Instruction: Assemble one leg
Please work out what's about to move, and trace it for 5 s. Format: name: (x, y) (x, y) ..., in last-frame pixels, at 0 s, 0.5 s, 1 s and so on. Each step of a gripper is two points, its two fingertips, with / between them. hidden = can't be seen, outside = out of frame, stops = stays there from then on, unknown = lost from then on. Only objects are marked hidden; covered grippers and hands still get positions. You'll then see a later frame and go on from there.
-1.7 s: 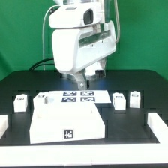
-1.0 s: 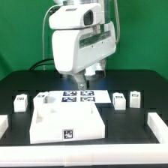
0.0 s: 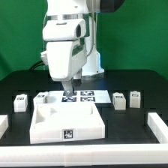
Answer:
white square tabletop: (66, 121) (66, 121) (66, 121) (66, 121) (66, 121) (66, 121) (67, 121) (67, 120) (69, 121) (80, 122) (100, 125)
gripper: (70, 95)/(76, 87) (69, 97)/(75, 89) (75, 102)/(72, 95) (74, 104)/(70, 96) (65, 111)/(63, 102) (64, 109)/(63, 103) (63, 107)/(63, 106) (63, 107)/(63, 106) (64, 107)/(64, 106) (80, 108)/(80, 107) (94, 111)/(94, 110)

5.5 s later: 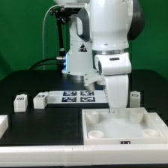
white square tabletop: (120, 128) (120, 130) (121, 131) stops
gripper: (113, 113)/(112, 112) (114, 116)/(114, 115) (115, 117)/(113, 114) (116, 121)/(112, 111) (116, 121)/(112, 111) (114, 103)/(111, 96) (110, 102)/(114, 94) (103, 100)/(120, 94) (110, 95)/(134, 92) (120, 92)/(144, 90) (118, 92)/(141, 90)

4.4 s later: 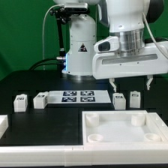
white tagged table leg: (135, 99) (135, 99) (135, 99) (135, 99) (135, 99) (135, 99) (136, 100) (136, 98) (135, 92) (134, 85) (135, 79)
white tagged table leg: (119, 101) (119, 101) (119, 101) (119, 101) (119, 101) (118, 101) (116, 101) stops
gripper: (120, 92)/(144, 90) (118, 91)/(141, 89) (122, 87)/(145, 86) (127, 89)/(150, 88) (129, 92)/(151, 91) (130, 94)/(152, 93) (128, 98)/(150, 97) (132, 98)/(146, 97) (133, 98)/(143, 97) (129, 75)/(139, 74) (131, 68)/(142, 67)

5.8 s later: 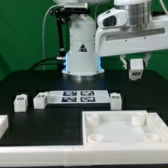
white tagged table leg: (136, 69) (140, 68) (142, 71) (148, 80) (153, 87) (158, 95) (155, 102) (156, 112) (157, 116) (156, 116) (156, 115)
gripper: (131, 68)/(142, 67) (136, 66)/(147, 64) (135, 70)/(147, 68) (141, 76)/(153, 74) (141, 81)/(153, 80) (151, 94)/(164, 92) (149, 100)/(162, 97) (148, 111)/(162, 108) (149, 115)/(163, 113) (148, 114)/(162, 112) (147, 113)/(161, 111)

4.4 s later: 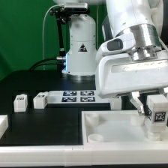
white tagged table leg: (156, 116) (156, 115) (155, 114) (154, 111) (154, 111) (156, 116) (154, 122) (151, 122) stops
gripper: (148, 115)/(162, 112) (147, 114)/(161, 111) (147, 114)/(161, 112) (147, 112)/(161, 109) (146, 110)/(159, 108) (148, 115)/(162, 113) (147, 119)/(161, 117) (143, 122)/(157, 119) (135, 123)/(164, 118) (134, 123)/(165, 118) (132, 125)/(163, 119)

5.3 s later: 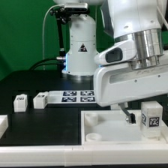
gripper: (136, 123)/(166, 116) (135, 120)/(166, 113) (143, 119)/(162, 114) (145, 118)/(160, 115) (146, 116)/(160, 119) (154, 114)/(162, 120) (147, 113)/outside (141, 118)/outside (140, 121)/outside (147, 120)/(162, 119) (148, 118)/(163, 120)

